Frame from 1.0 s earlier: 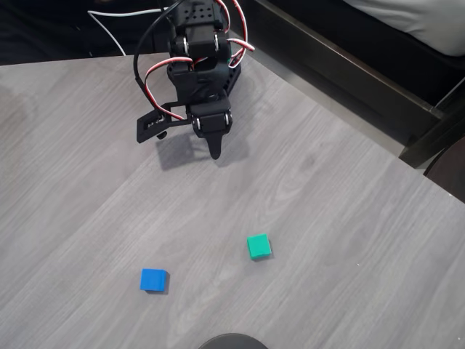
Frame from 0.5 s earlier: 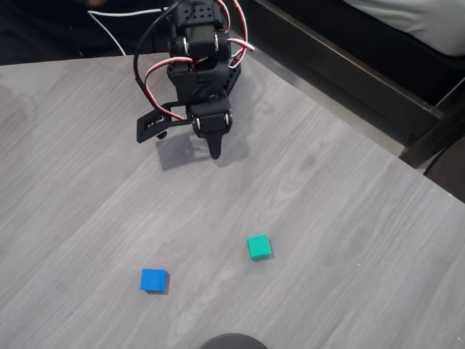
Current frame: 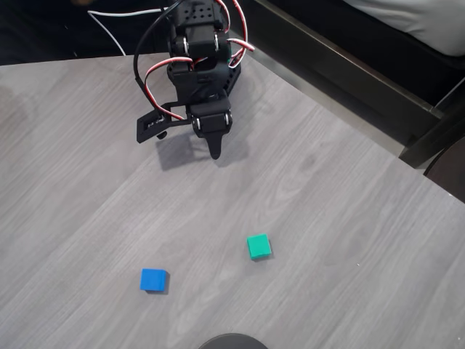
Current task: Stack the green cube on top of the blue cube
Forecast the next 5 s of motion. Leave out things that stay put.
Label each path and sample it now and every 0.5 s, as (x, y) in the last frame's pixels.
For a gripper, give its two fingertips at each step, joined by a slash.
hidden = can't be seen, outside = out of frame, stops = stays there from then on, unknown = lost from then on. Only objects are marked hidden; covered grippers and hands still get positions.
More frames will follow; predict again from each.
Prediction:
gripper: (213, 155)/(213, 155) (213, 155)/(213, 155) (213, 155)/(213, 155) (210, 157)/(210, 157) (219, 179)/(219, 186) (257, 214)/(264, 246) (262, 237)/(269, 269) (261, 238)/(267, 269) (256, 230)/(262, 262) (259, 238)/(263, 262) (219, 249)/(218, 263)

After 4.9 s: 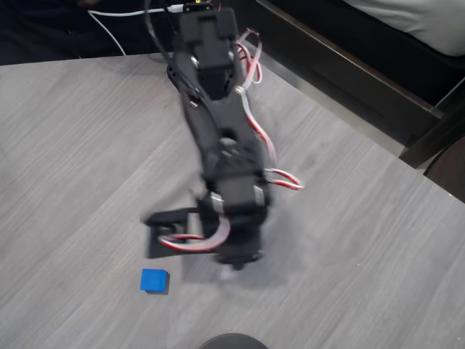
green cube: hidden (133, 270) (135, 275) hidden hidden hidden (147, 281) stops
gripper: (236, 246)/(236, 259) (152, 257)/(147, 270) (139, 267)/(134, 281) (159, 274)/(155, 287) (162, 271)/(158, 284) (157, 270)/(152, 283) (154, 269)/(140, 311) (162, 265)/(147, 318) (187, 174)/(180, 219) (198, 145)/(198, 145) (200, 148)/(200, 148)

